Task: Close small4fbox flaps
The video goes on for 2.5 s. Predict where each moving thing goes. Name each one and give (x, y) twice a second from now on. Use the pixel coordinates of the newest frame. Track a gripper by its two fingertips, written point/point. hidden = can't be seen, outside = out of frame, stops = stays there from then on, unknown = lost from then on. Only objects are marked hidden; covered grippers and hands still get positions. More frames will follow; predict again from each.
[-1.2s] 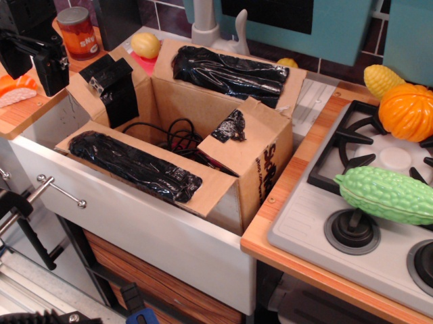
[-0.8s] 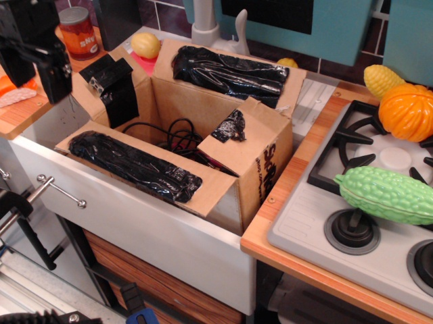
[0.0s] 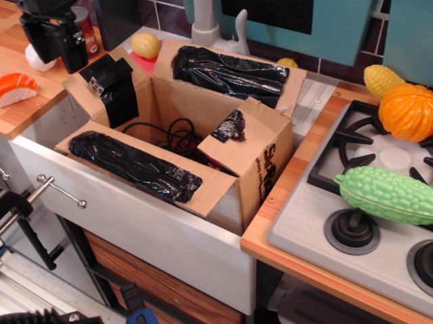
black robot gripper: (46, 62)/(73, 72) (59, 82)/(86, 86) (72, 101)/(99, 101) (86, 114)/(112, 111) (100, 121)/(126, 118) (114, 128)/(139, 125)

